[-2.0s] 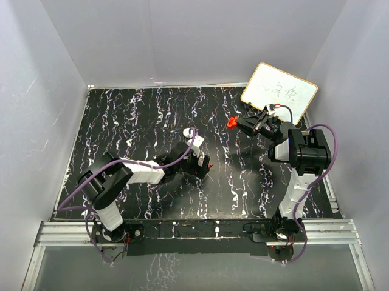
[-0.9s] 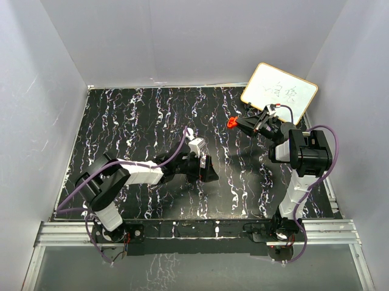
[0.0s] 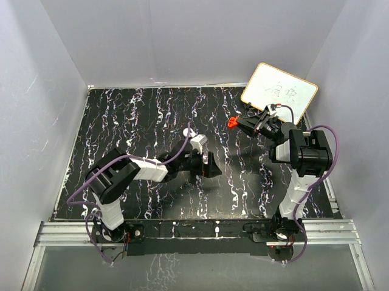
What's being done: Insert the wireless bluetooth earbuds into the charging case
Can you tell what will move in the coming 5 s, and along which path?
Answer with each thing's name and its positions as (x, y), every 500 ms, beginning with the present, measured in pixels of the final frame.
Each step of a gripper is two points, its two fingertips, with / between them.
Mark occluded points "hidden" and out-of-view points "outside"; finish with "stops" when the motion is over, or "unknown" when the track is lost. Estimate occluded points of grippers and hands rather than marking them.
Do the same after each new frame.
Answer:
robot's left gripper: (207, 168)/(221, 172) (204, 163)/(218, 167) (203, 162)/(217, 167) (201, 161)/(213, 167) (201, 163)/(206, 166) (203, 162)/(208, 166) (205, 162)/(209, 165) stops

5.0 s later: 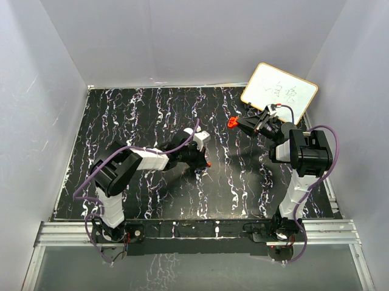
red charging case: (233, 122) (232, 124) (220, 130) (217, 130) (214, 129) stops
red earbud: (208, 164) (208, 148) (207, 124) (208, 125) stops
robot's left gripper: (207, 165)/(208, 165) (207, 148)/(207, 149) (205, 125)/(206, 126) (210, 122)/(211, 122) (210, 125)/(211, 126) (210, 128)/(211, 129) (211, 126)/(211, 127) stops
robot's right gripper: (236, 120)/(235, 122) (235, 122)/(234, 123) (222, 128)/(222, 130) (217, 129)/(216, 131) (215, 126)/(214, 129) stops

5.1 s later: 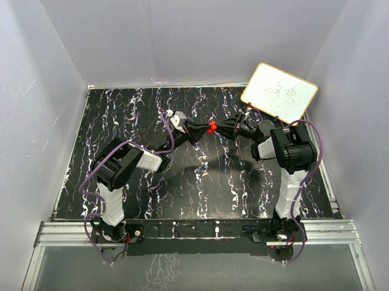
robot's left gripper: (209, 124)/(210, 126) (209, 124)/(210, 126) (209, 124)/(211, 127) (209, 124)/(211, 127) (204, 117)/(208, 123) (204, 117)/(208, 121) (204, 114)/(208, 119) (205, 121)/(209, 126) (207, 122)/(211, 127) (209, 121)/(213, 127) (210, 121)/(214, 126)

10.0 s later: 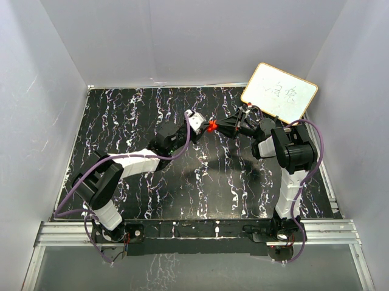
robot's left gripper: (210, 124)/(211, 125) (209, 125)/(211, 127) (205, 125)/(208, 129) (187, 113)/(198, 120) (182, 126)/(201, 136) (191, 133)/(208, 146) (195, 128)/(211, 141) (197, 126)/(214, 138) (198, 124)/(215, 136) (195, 122)/(213, 132) (192, 121)/(211, 131)

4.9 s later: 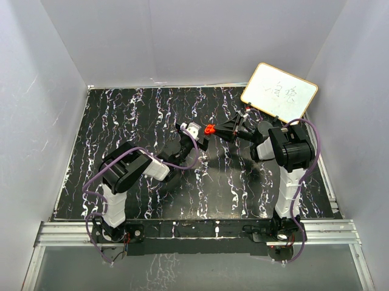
red charging case: (210, 130) (209, 130) (209, 129) (209, 134) (209, 136) (209, 136) (208, 138) (209, 140) stops
robot's left gripper: (193, 121)/(211, 131) (191, 121)/(209, 131) (188, 119)/(207, 130) (165, 117)/(186, 122) (158, 119)/(179, 120) (149, 124)/(170, 122) (148, 125)/(168, 122) (147, 122)/(168, 118) (147, 121)/(167, 117) (146, 118)/(166, 113) (140, 109)/(160, 104)
robot's right gripper: (213, 128)/(212, 131) (213, 129)/(212, 131) (213, 130)/(212, 133) (213, 134)/(212, 137) (212, 138)/(212, 140) (212, 136)/(212, 138) (211, 139)/(211, 141) (210, 140)/(211, 142) (208, 133)/(213, 141) (213, 132)/(223, 140) (223, 127)/(237, 135)

